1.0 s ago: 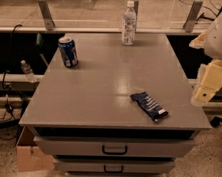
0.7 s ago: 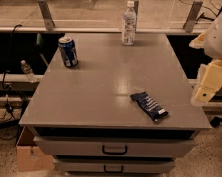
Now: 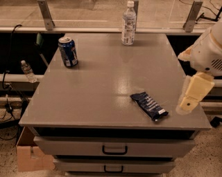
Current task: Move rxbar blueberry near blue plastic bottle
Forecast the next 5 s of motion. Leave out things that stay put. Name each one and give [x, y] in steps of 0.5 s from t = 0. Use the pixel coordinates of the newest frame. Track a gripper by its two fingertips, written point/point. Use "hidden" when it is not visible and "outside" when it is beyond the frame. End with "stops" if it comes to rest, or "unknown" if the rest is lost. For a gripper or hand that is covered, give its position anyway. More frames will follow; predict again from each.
dark blue rxbar snack bar: [149, 106] [149, 106] [149, 106] [149, 106] [149, 106] [150, 107] [151, 111] [153, 92] [155, 72] [156, 64] [157, 62]
robot gripper: [182, 111]/[179, 57] [163, 118]/[166, 69] [152, 123]/[158, 76] [144, 125]/[152, 84] [141, 123]/[148, 89] [141, 120]/[146, 94] [142, 115]/[144, 102] [144, 95]/[146, 82] [147, 74]/[148, 61] [148, 67]/[149, 53] [149, 64]/[151, 50]

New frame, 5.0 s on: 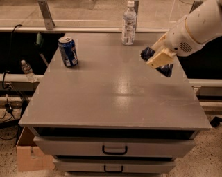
dark blue rxbar snack bar: [157, 62] [162, 43] [159, 33] [156, 31] [154, 35] [151, 40] [149, 44] [147, 47] [144, 50] stops
robot gripper: [149, 64]/[151, 50] [155, 45]/[157, 32] [153, 35]/[155, 24] [150, 31]/[153, 22] [148, 35]/[151, 26] [145, 39]/[148, 31] [142, 43]/[146, 35] [140, 47]/[146, 35] [138, 52]/[150, 30] [140, 51]/[154, 28] [152, 48]/[169, 21]

